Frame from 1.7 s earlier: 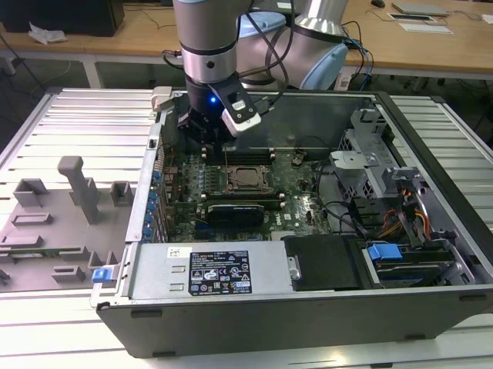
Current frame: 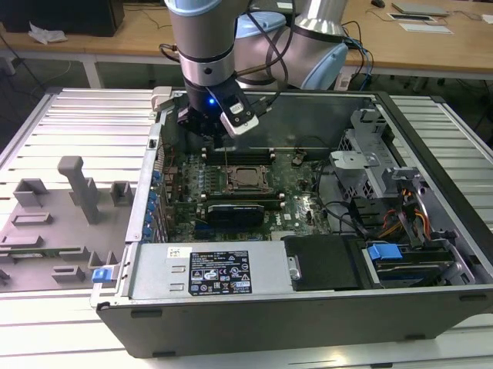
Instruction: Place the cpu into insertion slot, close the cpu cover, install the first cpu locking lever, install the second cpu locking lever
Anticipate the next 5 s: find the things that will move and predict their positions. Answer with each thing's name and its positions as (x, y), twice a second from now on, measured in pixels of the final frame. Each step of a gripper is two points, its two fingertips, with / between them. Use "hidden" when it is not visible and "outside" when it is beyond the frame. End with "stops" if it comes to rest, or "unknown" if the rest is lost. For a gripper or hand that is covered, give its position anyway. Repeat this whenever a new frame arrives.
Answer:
thin metal cpu locking lever: (226, 157) (227, 157) (232, 158) (243, 160) stops
gripper: (219, 146)/(219, 146) (222, 146)/(221, 146) (230, 146)/(230, 146) (234, 146)/(234, 146) (238, 147)/(237, 147) (241, 147)/(241, 147) (244, 147)/(244, 147) (244, 147)/(244, 147) (244, 150)/(244, 150) (247, 153)/(247, 153) (250, 154)/(250, 154)

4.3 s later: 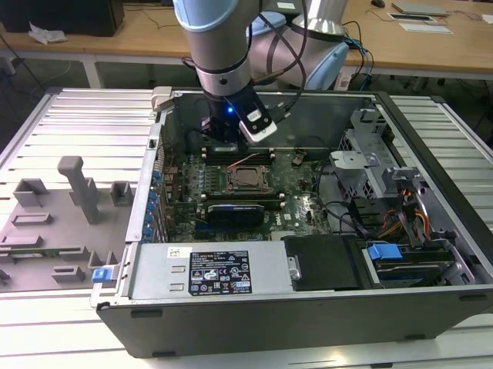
gripper: (244, 152)/(244, 152) (249, 153)/(249, 153) (250, 154)/(250, 154) (250, 154)/(250, 154) (250, 153)/(250, 153) (251, 153)/(251, 153) stops

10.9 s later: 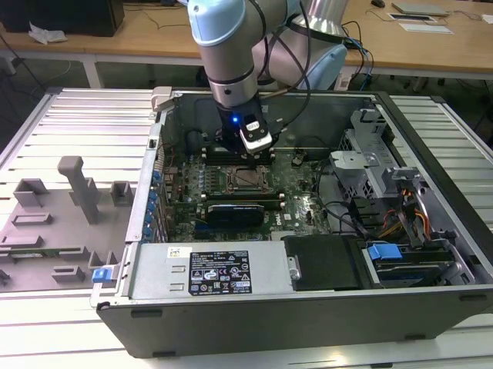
gripper: (254, 166)/(253, 166) (254, 163)/(254, 163) (254, 161)/(254, 161) (254, 161)/(253, 161) (251, 162)/(251, 162) (247, 164)/(247, 164) (244, 167)/(244, 167) (244, 167)/(244, 167) (246, 168)/(245, 168) (245, 170)/(245, 170) (245, 172)/(245, 172)

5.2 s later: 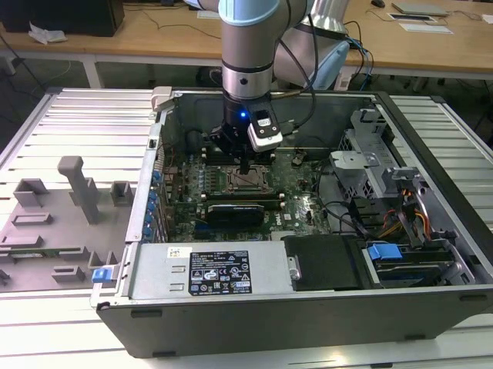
gripper: (245, 172)/(245, 172) (245, 172)/(245, 172) (247, 172)/(247, 172) (247, 171)/(247, 171) (248, 169)/(248, 169) (248, 168)/(248, 167) (248, 168)/(248, 168) (248, 167)/(248, 167) (248, 166)/(248, 166) (249, 162)/(248, 162) (249, 162)/(248, 162)

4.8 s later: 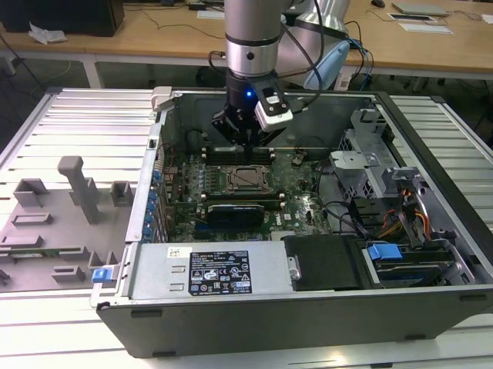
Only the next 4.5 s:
gripper: (249, 161)/(248, 161) (249, 165)/(249, 165) (249, 170)/(249, 170) (249, 174)/(249, 174) (248, 177)/(247, 177) (245, 180)/(245, 180) (243, 184)/(243, 184) (241, 186)/(240, 186) stops

